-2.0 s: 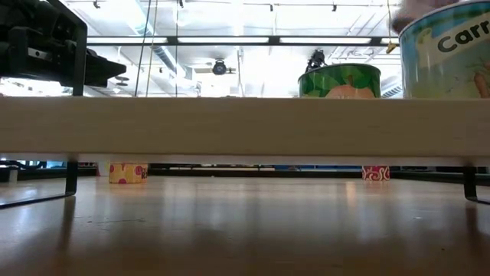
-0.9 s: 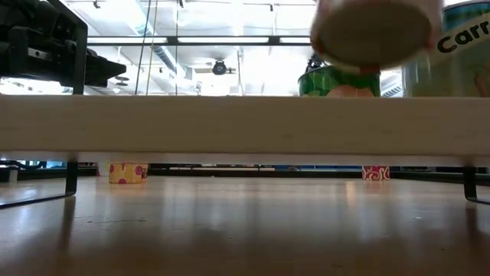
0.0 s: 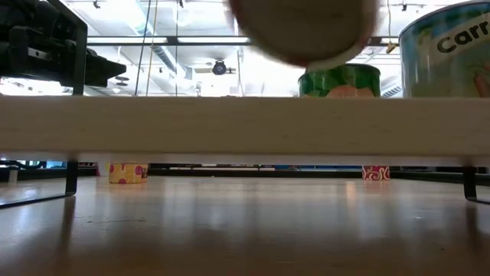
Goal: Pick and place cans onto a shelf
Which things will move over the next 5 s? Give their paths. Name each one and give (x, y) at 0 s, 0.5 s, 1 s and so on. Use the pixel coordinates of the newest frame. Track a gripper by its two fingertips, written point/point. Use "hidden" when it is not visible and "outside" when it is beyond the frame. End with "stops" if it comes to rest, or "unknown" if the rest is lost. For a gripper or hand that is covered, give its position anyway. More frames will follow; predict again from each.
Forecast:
diced tomatoes can: (304, 4) (383, 14) (426, 24) (439, 38) (433, 44) (427, 49) stops
robot's right gripper: outside/(284, 8) outside/(348, 15) outside/(358, 43) outside/(370, 73) outside/(346, 61) outside/(330, 56) outside outside outside outside outside

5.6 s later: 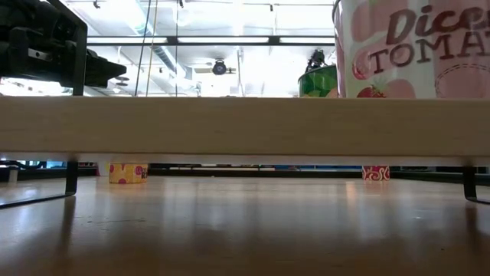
spaghetti sauce can: (376, 163) (376, 163) (376, 163) (376, 163) (376, 162) (378, 162) (379, 162) (377, 163) (376, 163) (375, 163) (286, 58)
robot's right gripper: outside (274, 42)/(275, 42) (323, 82)/(330, 84) (350, 122)/(373, 120) (353, 138)/(378, 138) (359, 146)/(384, 143) (364, 145)/(391, 143) (362, 144)/(389, 144) (360, 151)/(387, 151) (354, 143)/(375, 141) (296, 74)/(312, 76)

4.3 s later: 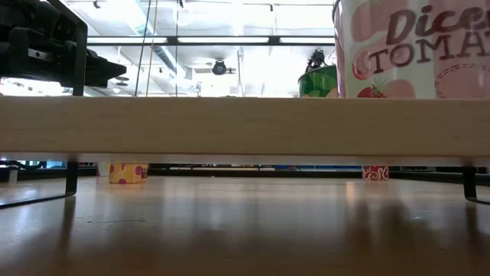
spaghetti sauce can: (375, 163) hidden (274, 49) (216, 13) (176, 8) (137, 4) (114, 5) (154, 29) (195, 53) (217, 64) (226, 66)
robot's right gripper: (363, 152)/(385, 151) (321, 104)/(339, 103) (259, 30)/(274, 39) outside outside outside outside outside/(164, 47) (198, 39)/(202, 68) (216, 46)/(217, 80) (221, 35)/(220, 69)

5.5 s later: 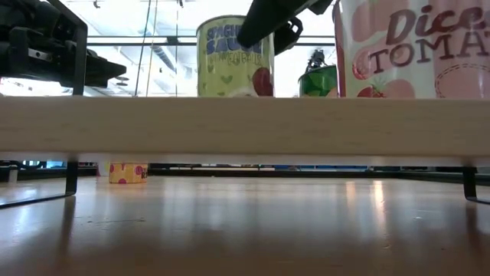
robot's left gripper: (126, 71)/(125, 70) (126, 71)/(125, 70) (126, 71)/(125, 70) (126, 71)/(125, 70) (126, 71)/(125, 70) (127, 28)/(126, 28) (140, 63)/(141, 63) (126, 105)/(130, 105) (117, 121)/(138, 123) (108, 127)/(129, 135) (106, 138)/(126, 148)
robot's right gripper: (236, 39)/(234, 68) (228, 46)/(230, 73) (232, 47)/(234, 77) outside/(230, 21) outside outside/(259, 7) outside/(278, 11) outside/(292, 17) (303, 12)/(295, 31) (311, 36)/(301, 54) (320, 53)/(308, 71)

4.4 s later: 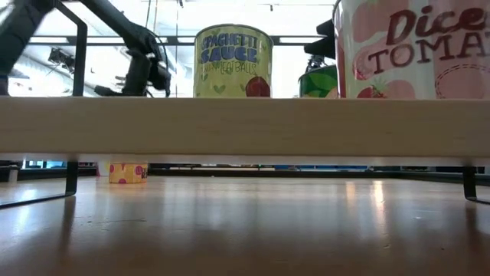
diced tomatoes can: (425, 51) (425, 51) (430, 51) (437, 49) stops
fruit can with grapes: (110, 159) (110, 159) (113, 159) (120, 157) (121, 156) (118, 155) hidden hidden hidden (220, 158) (220, 162)
robot's left gripper: (110, 125)/(132, 131) (105, 135)/(125, 144) (115, 145)/(134, 153) (125, 145)/(143, 151) (128, 145)/(145, 152) (133, 148)/(134, 149) (125, 113)/(125, 113) (222, 93)/(222, 93) (219, 116)/(219, 116) (216, 118)/(216, 116) (208, 109)/(207, 102)
robot's right gripper: (309, 30)/(299, 49) (319, 52)/(307, 69) (322, 56)/(310, 73) (322, 58)/(310, 75) (325, 62)/(312, 78) (330, 71)/(318, 87) (329, 78)/(319, 89) (332, 40)/(325, 54) (339, 50)/(332, 62) (331, 48)/(325, 60) (332, 48)/(326, 61)

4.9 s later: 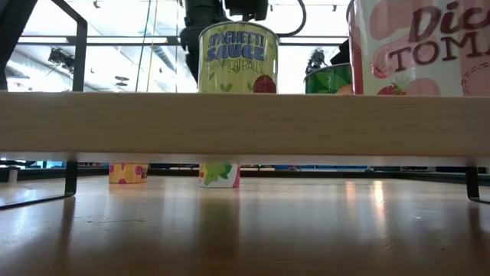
fruit can with grapes: (220, 163) (222, 162) (225, 162) hidden hidden hidden hidden hidden (234, 31) (237, 29) (241, 28)
robot's left gripper: (211, 110)/(208, 105) (194, 124)/(192, 119) (210, 138)/(212, 136) (236, 141)/(241, 139) (242, 86)/(242, 76) outside outside outside (245, 12)/outside (240, 0)/outside outside
robot's right gripper: (332, 47)/(325, 60) (337, 51)/(328, 64) (335, 50)/(327, 63) (334, 51)/(327, 64) (330, 54)/(326, 66) (322, 45)/(323, 60) outside outside outside outside outside

